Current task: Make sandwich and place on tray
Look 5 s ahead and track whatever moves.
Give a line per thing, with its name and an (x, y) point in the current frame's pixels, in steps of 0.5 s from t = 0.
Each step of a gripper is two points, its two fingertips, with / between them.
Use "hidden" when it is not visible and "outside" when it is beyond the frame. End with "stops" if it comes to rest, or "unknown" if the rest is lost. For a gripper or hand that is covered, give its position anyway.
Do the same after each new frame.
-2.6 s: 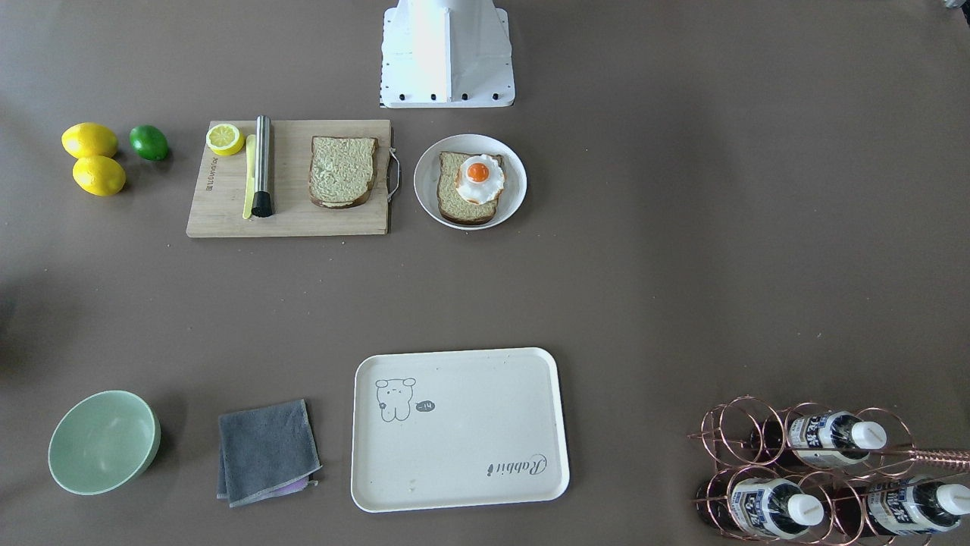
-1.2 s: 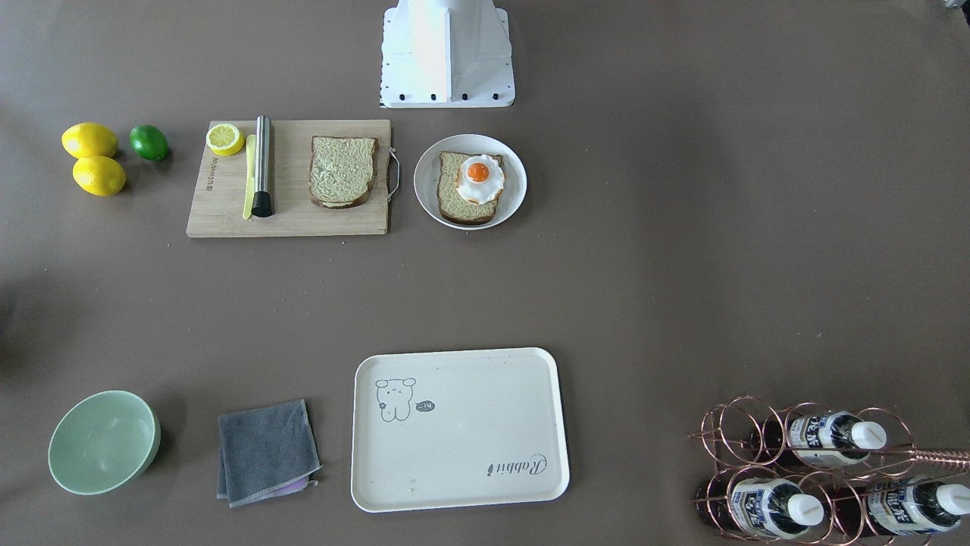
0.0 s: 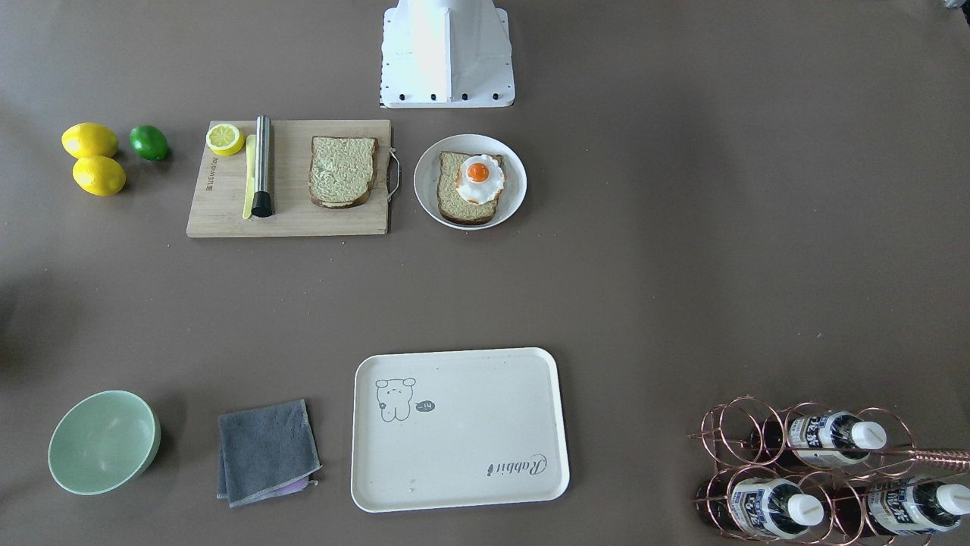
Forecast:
robot's left gripper: outside outside outside outside outside outside outside (949, 232)/(890, 217) (792, 245)/(740, 235) (684, 246)/(633, 240) (663, 245)/(612, 240)
robot's right gripper: outside outside outside outside outside outside outside outside (77, 260)/(22, 275) (207, 219)/(159, 233) (286, 193)/(240, 207)

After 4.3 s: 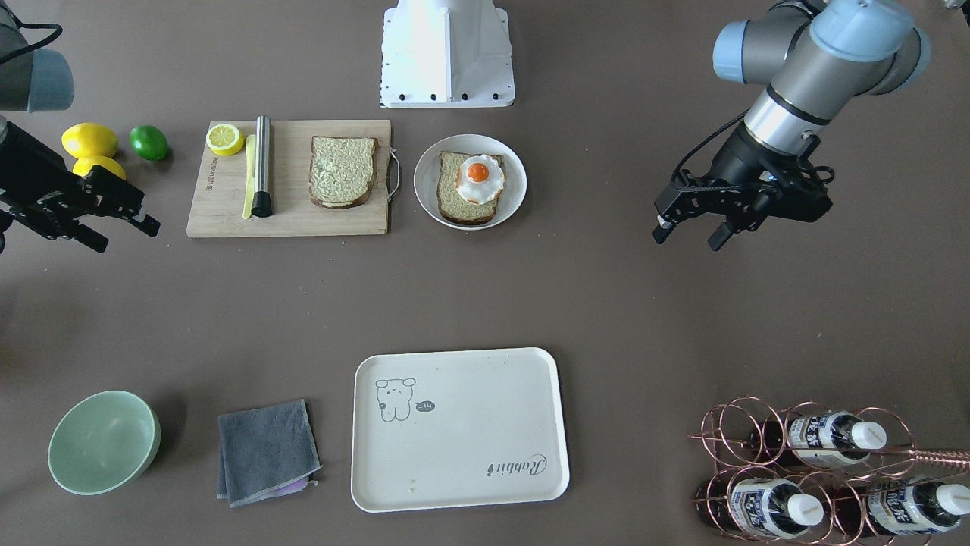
plain bread slice: (343, 170) (343, 170) (343, 170) (343, 170) (343, 170) (342, 170) (341, 173) (340, 176) (354, 161) (403, 160) (432, 170)
robot's left gripper: (711, 247)/(659, 240) (668, 245)/(617, 239) (662, 246)/(611, 240) (662, 247)/(611, 242) stops
robot's right gripper: (156, 232)/(108, 247) (263, 206)/(216, 219) (310, 177)/(265, 192) (319, 169)/(276, 183) (320, 167)/(282, 179) (329, 163)/(292, 174) (328, 165)/(303, 173) (315, 173)/(311, 175) (328, 159)/(325, 160) (381, 160)/(378, 160) (436, 166)/(433, 167)

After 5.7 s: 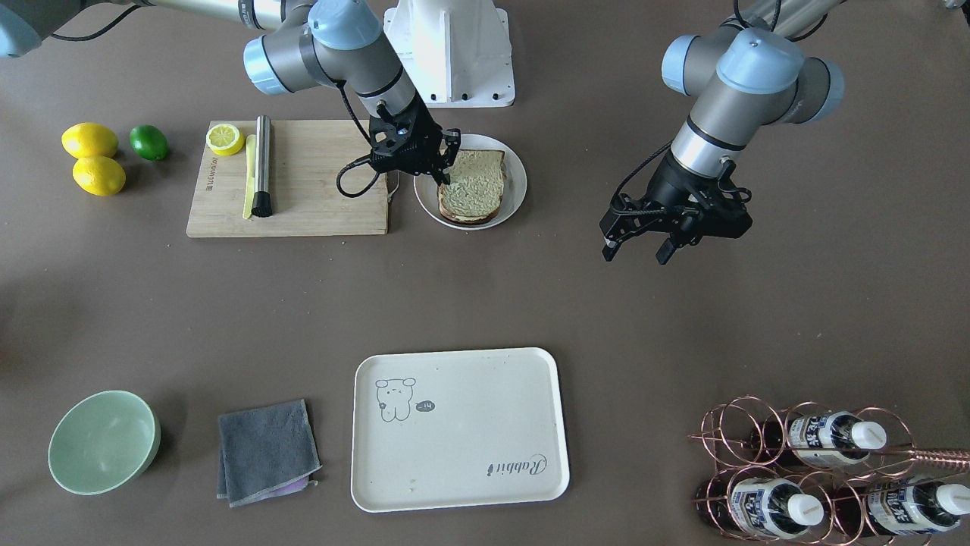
plain bread slice: (471, 184) (471, 184) (471, 184) (471, 184) (471, 184) (471, 184) (471, 185) (470, 188) (466, 186) (464, 248) (462, 335)
round white plate: (470, 182) (470, 182) (470, 182) (470, 182) (470, 182) (470, 182) (469, 183) (468, 186) (465, 183) (461, 245) (457, 332)
dark-crusted bread slice: (470, 187) (470, 187) (470, 187) (470, 187) (470, 187) (470, 187) (469, 188) (468, 191) (465, 189) (462, 250) (460, 336)
robot's left gripper: (657, 261)/(608, 258) (656, 262)/(606, 258) (631, 251)/(582, 246) (584, 227)/(543, 221) (544, 201)/(511, 193) (534, 194)/(512, 189) (529, 193)/(517, 191) (523, 191)/(520, 191) (519, 187)/(518, 186) (538, 218)/(537, 218) (525, 306)/(524, 307)
robot's right gripper: (446, 181)/(443, 182) (462, 169)/(437, 176) (456, 163)/(408, 178) (406, 187)/(355, 200) (376, 206)/(325, 217) (374, 211)/(322, 221) stops

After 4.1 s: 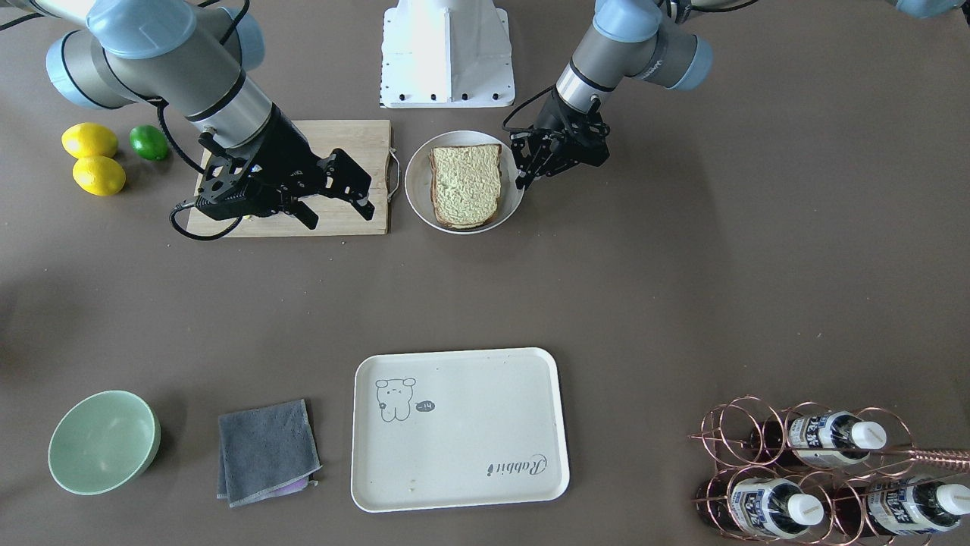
plain bread slice: (465, 185) (463, 272) (461, 360) (459, 427) (460, 432) (461, 436) stops
round white plate: (464, 182) (460, 269) (456, 357) (454, 424) (456, 428) (459, 432) stops
dark-crusted bread slice: (464, 188) (462, 274) (459, 361) (458, 427) (460, 431) stops
robot's left gripper: (521, 188)/(520, 188) (541, 240)/(540, 240) (519, 329)/(517, 329) (517, 390)/(515, 391) (522, 399)/(517, 401) (548, 388)/(512, 405) (630, 370)/(586, 388) (713, 308)/(666, 317) (832, 248)/(779, 250) outside outside
robot's right gripper: (369, 215)/(318, 224) (370, 212)/(319, 222) (370, 213)/(318, 222) (367, 215)/(316, 224) (367, 216)/(316, 225) (365, 219)/(313, 229) (355, 227)/(302, 235) (280, 253)/(223, 252) (88, 261)/(11, 257) outside outside

